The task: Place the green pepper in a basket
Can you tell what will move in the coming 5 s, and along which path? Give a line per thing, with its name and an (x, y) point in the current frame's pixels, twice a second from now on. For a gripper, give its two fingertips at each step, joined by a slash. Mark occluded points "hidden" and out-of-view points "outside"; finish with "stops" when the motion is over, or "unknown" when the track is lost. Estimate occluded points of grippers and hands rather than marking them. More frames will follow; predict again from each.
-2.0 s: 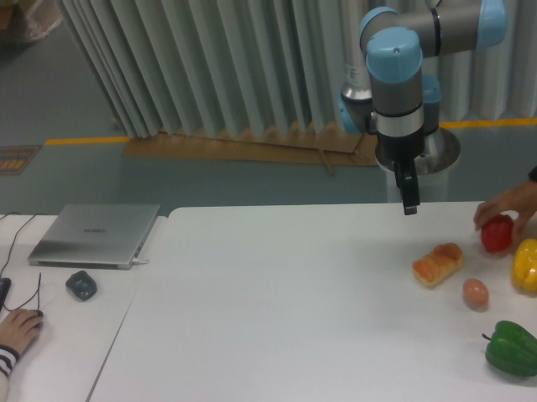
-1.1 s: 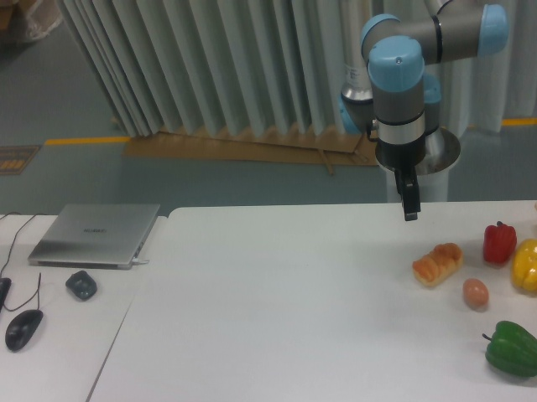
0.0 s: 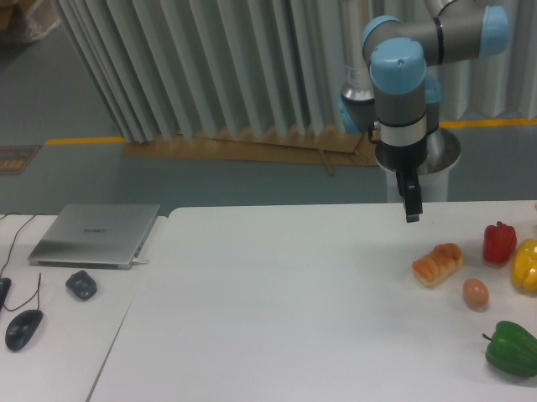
green bell pepper: (513, 348) (513, 348) (513, 348) (513, 348) (513, 348) (513, 348) (513, 348) (516, 354) (519, 358) stops
gripper: (412, 221)/(403, 189) (419, 231)/(409, 199) (450, 245)/(435, 213) (469, 268)/(451, 236) (498, 305)/(476, 270) (535, 334)/(507, 296) (532, 358)/(505, 318) (533, 369)/(506, 328) (531, 365)/(505, 324) (535, 371)/(509, 329) outside/(514, 334)

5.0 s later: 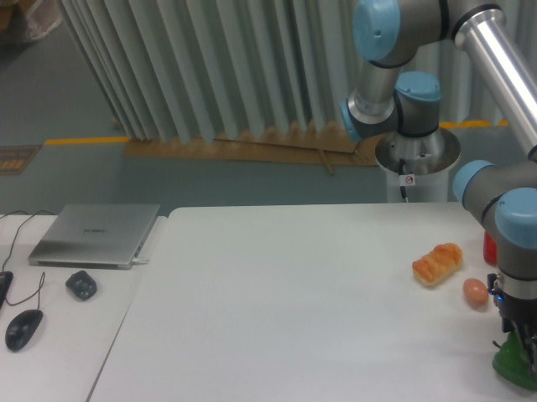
green bell pepper: (519, 360) (519, 362) (519, 364) (520, 365) (520, 363) (520, 360) (524, 355) (533, 341) hidden hidden hidden
gripper: outside/(514, 334) outside/(513, 342) (489, 384)/(488, 343) (510, 371)/(506, 331) (523, 376)/(516, 335) (522, 383)/(515, 341) (521, 377)/(517, 351) outside/(534, 328) outside outside outside

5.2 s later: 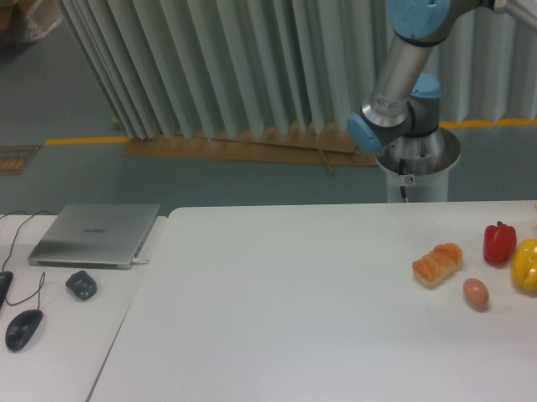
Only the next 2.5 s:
gripper: outside outside outside outside outside outside/(533, 268)

